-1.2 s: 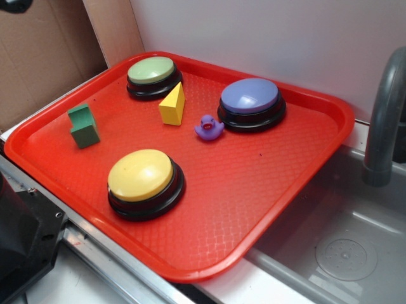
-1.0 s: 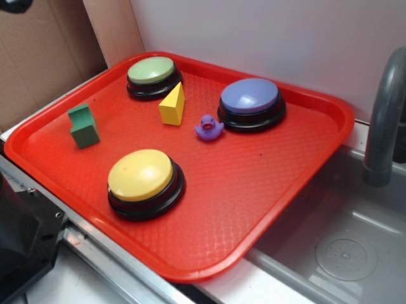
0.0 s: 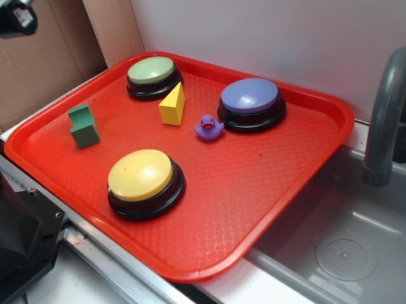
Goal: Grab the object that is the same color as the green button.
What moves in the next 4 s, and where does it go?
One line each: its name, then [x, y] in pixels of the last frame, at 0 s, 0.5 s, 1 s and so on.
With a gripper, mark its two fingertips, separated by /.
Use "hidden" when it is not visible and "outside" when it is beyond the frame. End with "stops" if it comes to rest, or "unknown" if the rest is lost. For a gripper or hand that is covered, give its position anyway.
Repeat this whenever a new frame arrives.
green wooden block: [84, 126] [84, 126] [84, 126] [84, 126] [83, 126] [83, 126] [74, 118] [60, 82] [81, 61]
robot's right gripper: outside/[25, 33] [3, 83]/[54, 69] [30, 118]/[77, 104] [56, 130]/[100, 116] [66, 141]/[109, 127] [73, 141]/[107, 130] [66, 133]/[99, 122] [51, 94]/[86, 88] [74, 74]/[104, 75]

